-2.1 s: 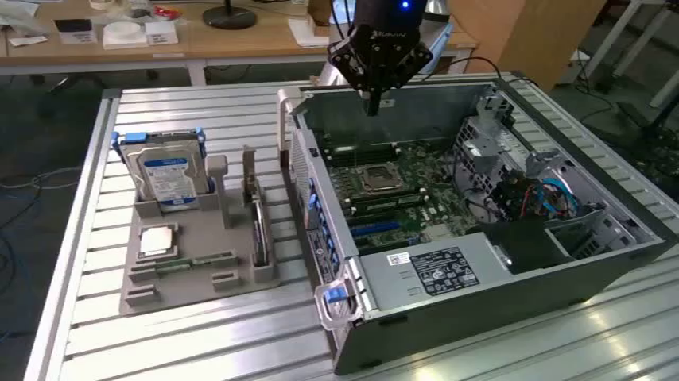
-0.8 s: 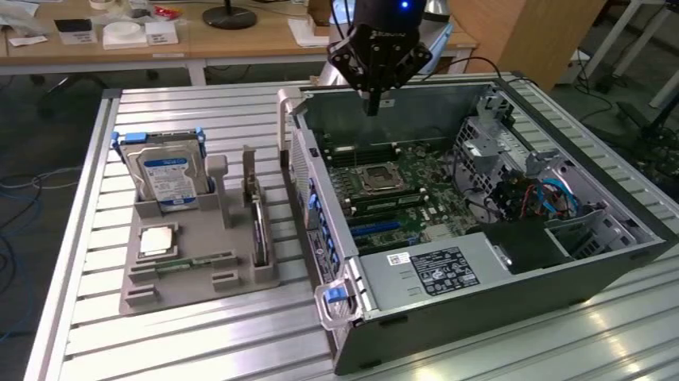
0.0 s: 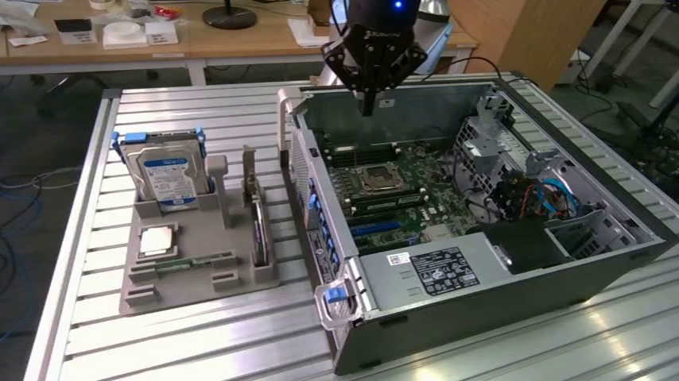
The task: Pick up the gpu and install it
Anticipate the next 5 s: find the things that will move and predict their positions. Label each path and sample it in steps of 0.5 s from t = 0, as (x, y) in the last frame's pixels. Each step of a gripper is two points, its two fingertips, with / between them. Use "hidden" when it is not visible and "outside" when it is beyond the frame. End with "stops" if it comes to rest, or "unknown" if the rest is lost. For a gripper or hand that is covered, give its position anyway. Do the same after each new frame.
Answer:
gripper: (364, 112)/(364, 112) (363, 112)/(362, 112) (362, 112)/(361, 112) (359, 112)/(358, 112) (355, 112)/(355, 112) (352, 113)/(352, 113) (349, 113)/(349, 113) (347, 113)/(346, 113) (342, 114)/(341, 114) (338, 114)/(338, 114) (335, 114)/(334, 114)

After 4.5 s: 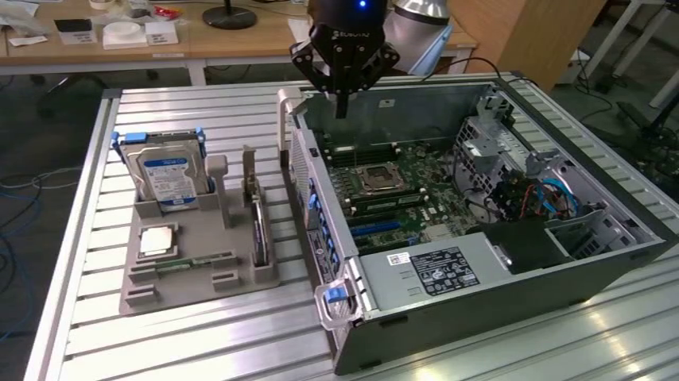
gripper: (338, 114)/(338, 114) (335, 114)/(334, 114) (330, 115)/(330, 115) (324, 115)/(324, 115) (316, 116)/(316, 116) (305, 117)/(305, 117) (296, 118)/(295, 118) (286, 119)/(285, 119) (275, 120)/(275, 120) (265, 121)/(265, 121) (259, 122)/(259, 122)

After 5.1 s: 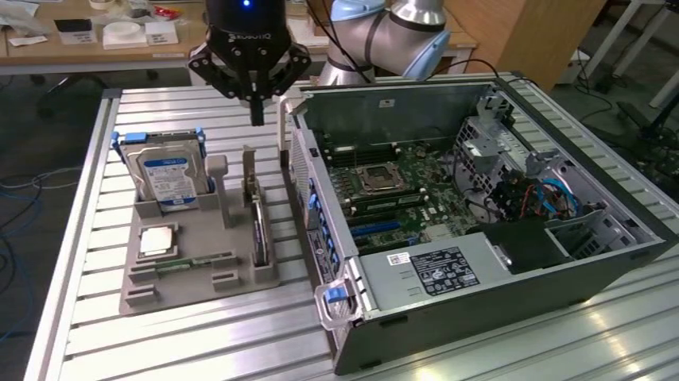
gripper: (258, 122)/(257, 122) (254, 122)/(254, 122) (254, 124)/(253, 125) (255, 132)/(254, 132) (256, 140)/(255, 140) (256, 149)/(256, 149) (256, 155)/(255, 155) (255, 156)/(255, 156) stops

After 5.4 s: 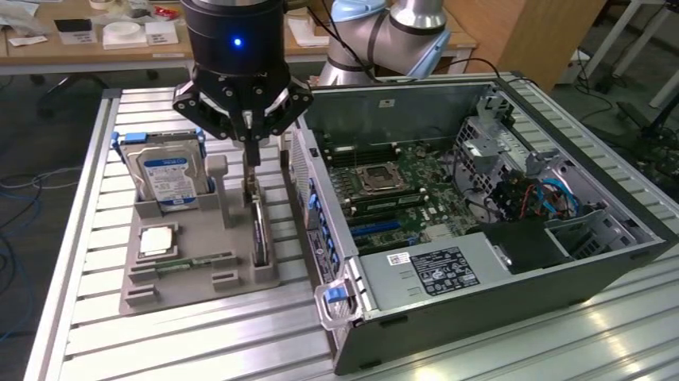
gripper: (254, 162)/(253, 162) (254, 162)/(253, 162) (254, 162)/(253, 162) (254, 162)/(253, 162) (259, 162)/(248, 163) (265, 161)/(241, 163) (268, 161)/(238, 163) (269, 162)/(238, 164) (269, 167)/(239, 169) (269, 172)/(239, 175) (269, 176)/(240, 179)

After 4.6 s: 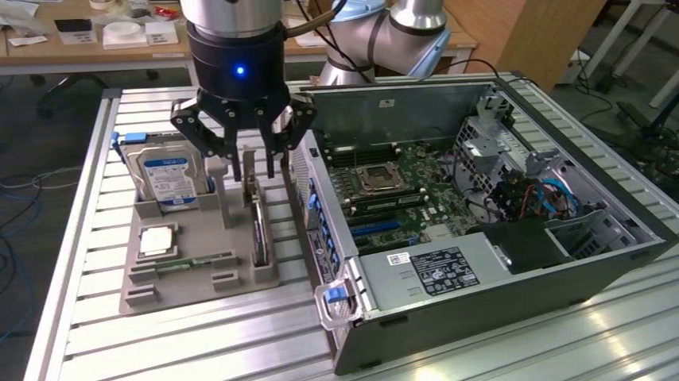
gripper: (269, 173)/(240, 176) (269, 176)/(240, 179) (269, 176)/(240, 179) (269, 178)/(240, 180) (270, 181)/(241, 184) (270, 183)/(241, 186) (270, 186)/(242, 189) stops

